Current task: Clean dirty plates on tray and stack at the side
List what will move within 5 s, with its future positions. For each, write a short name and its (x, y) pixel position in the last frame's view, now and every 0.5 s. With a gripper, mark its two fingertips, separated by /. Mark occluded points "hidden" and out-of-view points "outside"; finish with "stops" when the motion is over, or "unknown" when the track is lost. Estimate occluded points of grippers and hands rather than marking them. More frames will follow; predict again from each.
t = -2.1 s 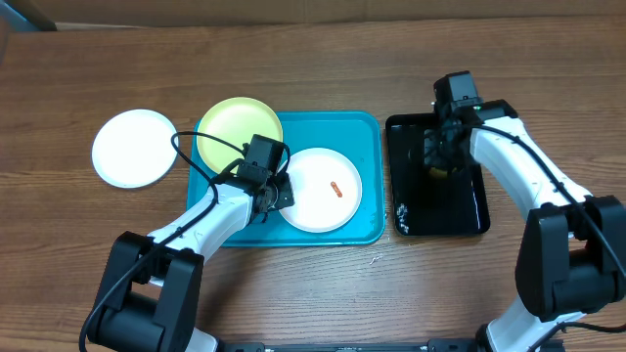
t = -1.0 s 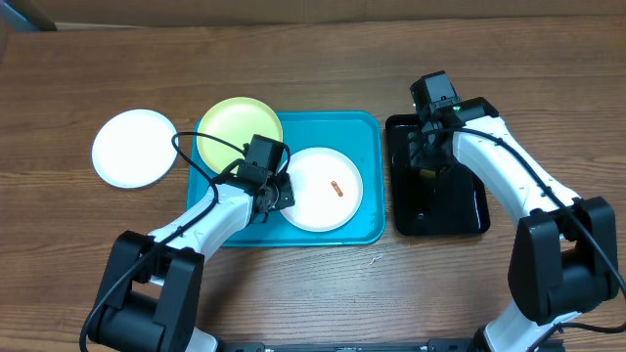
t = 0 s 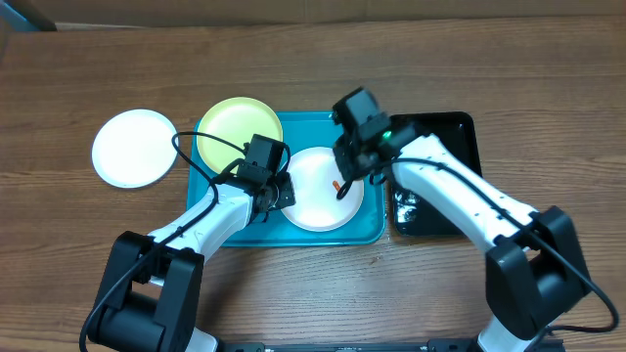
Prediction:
white plate: (322, 190) (322, 190) (322, 190) (322, 190) (322, 190) (322, 190) (322, 190) (322, 190) (322, 187) (319, 173) (337, 144)
green and yellow sponge: (347, 161) (346, 171) (340, 173) (329, 174) (332, 182) (334, 182) (326, 174) (349, 148) (426, 134) (434, 149) (438, 158)
robot's left gripper: (277, 193)/(278, 193) (277, 194)/(279, 193) (277, 194)/(279, 194) (277, 194)/(279, 194) (277, 194)/(279, 194) (277, 194)/(279, 194) (277, 194)/(279, 194) (277, 195)/(279, 194) (274, 195)/(283, 193) (278, 194)/(278, 194) (278, 123)/(279, 123)
robot's right gripper: (355, 161)/(355, 161) (356, 175)/(356, 175) (346, 170)/(346, 169) (343, 179)/(343, 179) (336, 187)/(358, 176) (348, 185)/(348, 185) (328, 197)/(328, 197) (354, 147)/(354, 147) (439, 148)/(439, 148) (431, 150)/(456, 155) (486, 102)/(528, 124)

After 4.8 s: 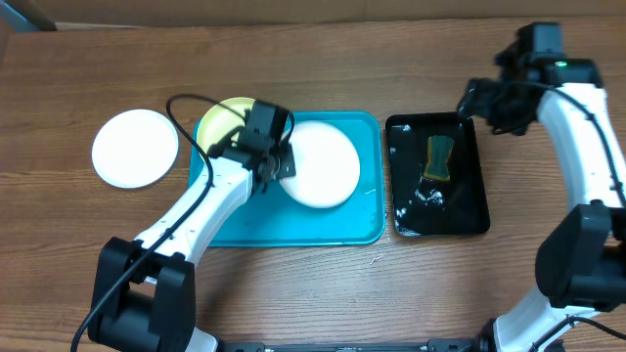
white plate: (317, 164) (368, 114) (428, 126) (420, 126) (411, 125) (320, 106) (177, 106) (129, 137) (136, 146) stops
robot's left gripper: (275, 161)/(275, 161) (305, 89)/(305, 89) (384, 107)/(384, 107) (422, 103)/(422, 103) (379, 111)/(379, 111) (292, 85)/(292, 85) (104, 133)/(104, 133) (100, 166)/(100, 165) (115, 168)/(127, 147) (195, 149)/(216, 137) (194, 157)/(212, 148)
robot's right gripper: (461, 109)/(494, 121) (520, 102)/(562, 128) (527, 103)/(569, 130) stops

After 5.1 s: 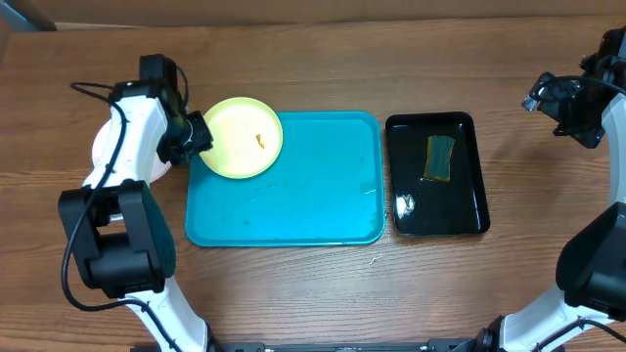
yellow plate: (240, 138) (240, 138) (242, 137) (267, 151) (292, 164) (297, 167) stops
green and yellow sponge: (438, 158) (438, 158) (438, 158) (438, 158) (438, 158) (438, 158) (438, 158) (438, 158) (438, 160) hidden (437, 176)
robot's left gripper: (193, 156)/(208, 149) (198, 161)/(208, 156) (206, 163)/(210, 161) (219, 171)/(219, 171) (254, 184)/(271, 182) (249, 152)/(268, 150) (254, 165)/(262, 165) stops
robot's right gripper: (527, 103)/(570, 130) (527, 103)/(570, 130) (527, 103)/(570, 130) (527, 103)/(570, 130) (527, 103)/(569, 130) (527, 103)/(570, 130) (528, 100)/(570, 127) (466, 112)/(492, 130) (425, 149)/(454, 152) (421, 173)/(444, 176) (421, 178)/(451, 182)

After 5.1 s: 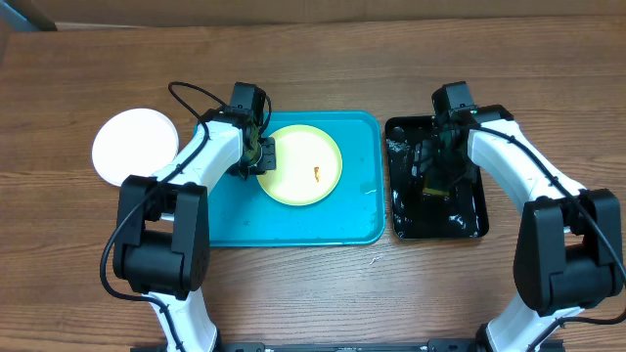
green and yellow sponge: (437, 176) (438, 176) (432, 176) (429, 179) (429, 180) (429, 178) (428, 180) (427, 183) (427, 186) (430, 175) (428, 165)
robot's right gripper: (419, 171)/(452, 175) (419, 161)/(451, 165) (413, 171)/(452, 177) (431, 177)/(432, 177) (432, 180)/(432, 180) (423, 175)/(438, 176) (426, 176)/(434, 177) (416, 170)/(442, 173) (425, 176)/(430, 176) (431, 167)/(431, 167) (425, 163)/(425, 163)

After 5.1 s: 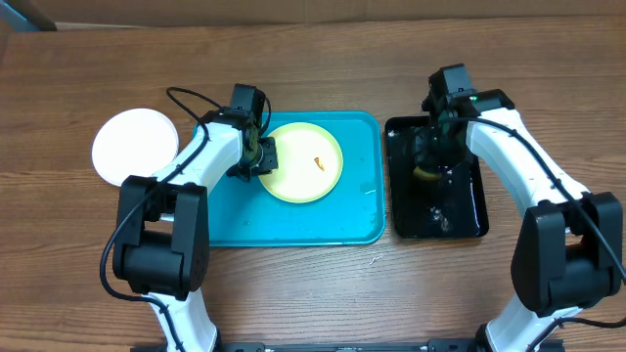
green and yellow sponge: (427, 163) (430, 163) (395, 162) (360, 161) (325, 160) (327, 163) (329, 165) (329, 170) (329, 166) (353, 131) (433, 150)
robot's right gripper: (427, 159)/(427, 159) (429, 157)/(430, 157) (355, 128)/(355, 128) (335, 150)/(335, 150) (333, 150)/(336, 149) (331, 155)/(341, 149) (335, 153)/(336, 152) (330, 166)/(331, 165) (310, 173)/(310, 173) (361, 124)/(361, 124) (435, 152)/(436, 152)

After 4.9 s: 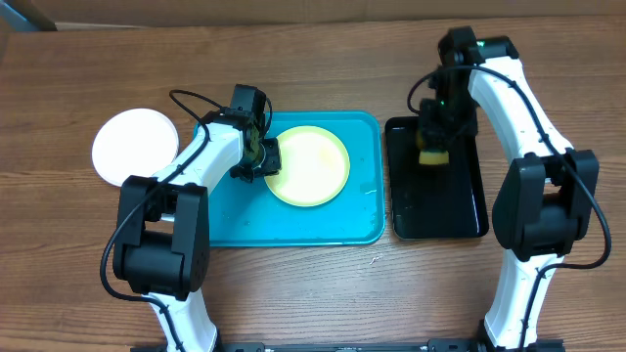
green and yellow sponge: (433, 148) (433, 158) (434, 166) (434, 166) (433, 166) (432, 165) (431, 164) (430, 166) (430, 167) hidden hidden
robot's right gripper: (433, 146)/(433, 146) (425, 165)/(445, 167) (415, 152)/(441, 154) (400, 165)/(420, 166) (398, 174)/(413, 175) (392, 166)/(409, 167) (387, 162)/(404, 165) (421, 164)/(422, 164) (418, 191)/(418, 191) (415, 210)/(415, 210) (400, 210)/(400, 210)

